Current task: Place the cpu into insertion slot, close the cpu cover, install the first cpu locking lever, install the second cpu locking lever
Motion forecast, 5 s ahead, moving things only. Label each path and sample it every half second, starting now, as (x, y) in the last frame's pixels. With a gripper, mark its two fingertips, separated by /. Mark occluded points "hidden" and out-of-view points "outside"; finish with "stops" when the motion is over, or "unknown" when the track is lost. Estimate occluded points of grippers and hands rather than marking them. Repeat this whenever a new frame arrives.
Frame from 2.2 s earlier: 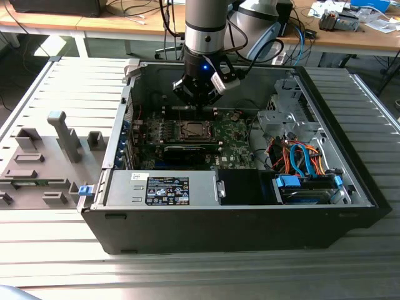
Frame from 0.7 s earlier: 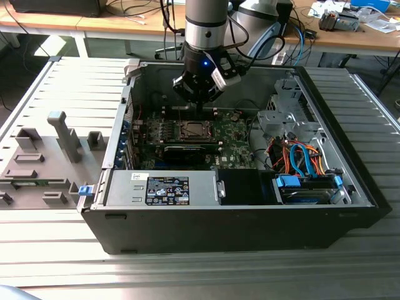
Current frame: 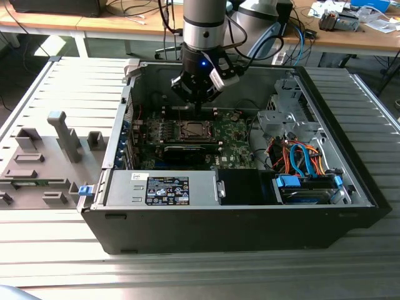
gripper: (197, 114)/(197, 114) (196, 114)/(196, 114) (195, 114)/(195, 114) (195, 114)/(194, 114) (194, 114)/(194, 114) (193, 114)/(193, 114) (193, 114)/(192, 114) (192, 114)/(191, 114) (191, 114)/(191, 114) stops

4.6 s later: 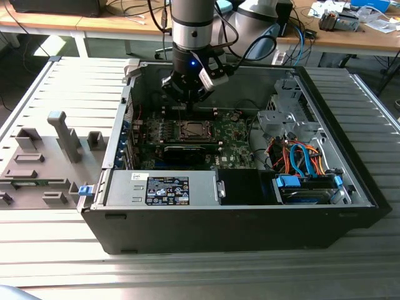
gripper: (189, 114)/(189, 114) (188, 114)/(187, 114) (186, 114)/(186, 114) (185, 114)/(185, 114) (184, 114)/(184, 114) (183, 114)/(183, 114) (182, 114)/(182, 114) (181, 114)/(180, 114) stops

